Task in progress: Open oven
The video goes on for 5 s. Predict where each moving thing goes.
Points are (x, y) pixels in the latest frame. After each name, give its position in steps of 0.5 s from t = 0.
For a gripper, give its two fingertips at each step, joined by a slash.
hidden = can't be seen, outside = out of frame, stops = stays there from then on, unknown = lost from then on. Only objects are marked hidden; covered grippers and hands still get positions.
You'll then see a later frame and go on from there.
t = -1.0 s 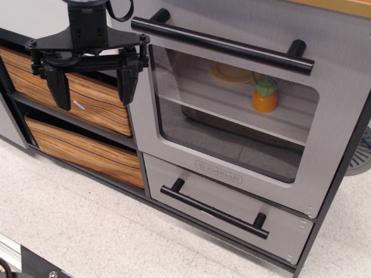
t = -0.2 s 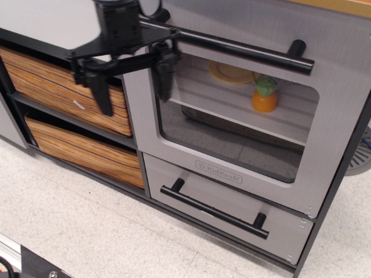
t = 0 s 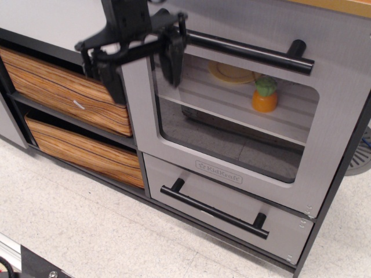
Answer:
gray oven door with window and black handle: (231, 94) (231, 94) (231, 94) (228, 96) (217, 105) (218, 103) (220, 100) (219, 101) (219, 103) stops
black two-finger gripper: (121, 104)/(176, 87) (144, 60)/(186, 31) (164, 58)/(197, 24) (159, 74)/(190, 42) (142, 91)/(183, 60) (129, 62)/(172, 29) (87, 74)/(137, 39) (54, 102)/(106, 77) (21, 117)/(71, 94) (10, 96)/(58, 74) (0, 75)/(44, 55)

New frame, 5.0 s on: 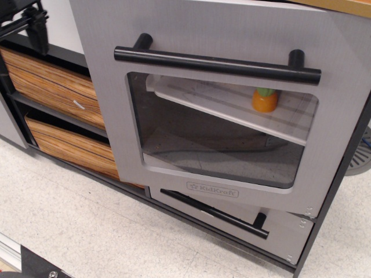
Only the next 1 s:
gray oven door with window and black handle: (217, 104) (216, 106) (212, 114)
black two-finger gripper: (0, 75)/(44, 55) (46, 75)/(89, 54) (19, 86)/(72, 76)

